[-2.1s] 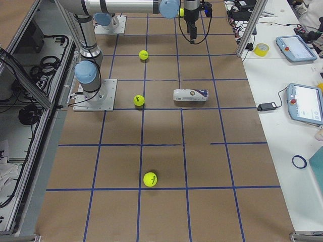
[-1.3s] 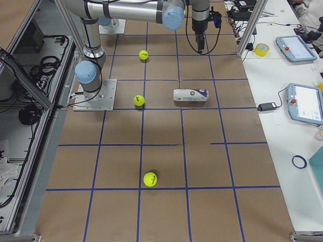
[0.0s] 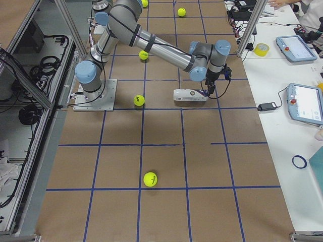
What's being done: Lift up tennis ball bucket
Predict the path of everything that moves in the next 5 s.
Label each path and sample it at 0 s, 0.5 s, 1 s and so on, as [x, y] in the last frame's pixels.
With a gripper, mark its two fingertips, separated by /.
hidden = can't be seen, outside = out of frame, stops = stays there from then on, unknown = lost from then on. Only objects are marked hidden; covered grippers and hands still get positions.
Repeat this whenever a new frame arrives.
white tennis ball can: [191, 95] [191, 95] [191, 95] [191, 89] [190, 76] [190, 63] [185, 54] [181, 46] [179, 46] [178, 46] [177, 46]
left gripper: [209, 96]/[209, 92] [209, 98]/[208, 93] [208, 100]/[208, 94] [207, 92]/[206, 87] [206, 75]/[204, 70] [204, 57]/[201, 53] [194, 46]/[189, 43] [184, 35]/[178, 34] [185, 31]/[177, 29] [187, 27]/[177, 24] [189, 23]/[176, 19]

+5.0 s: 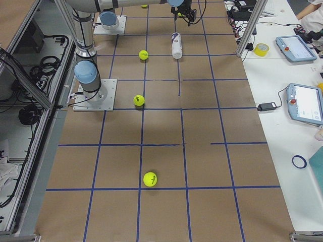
white tennis ball can: [177, 46] [177, 46] [177, 46] [177, 46] [177, 45] [183, 37] [189, 29] [195, 20] [199, 18] [197, 24] [195, 29]
left gripper: [189, 23]/[176, 18] [186, 29]/[180, 25] [182, 34]/[182, 31] [180, 35]/[180, 31] [178, 35]/[178, 32] stops
right gripper: outside outside [175, 28]/[181, 27] [174, 32]/[180, 31] [174, 36]/[180, 35] [181, 28]/[187, 26] [189, 20]/[193, 17] [196, 12]/[199, 9] [199, 11]/[202, 7] [198, 18]/[199, 12] [197, 24]/[197, 17]

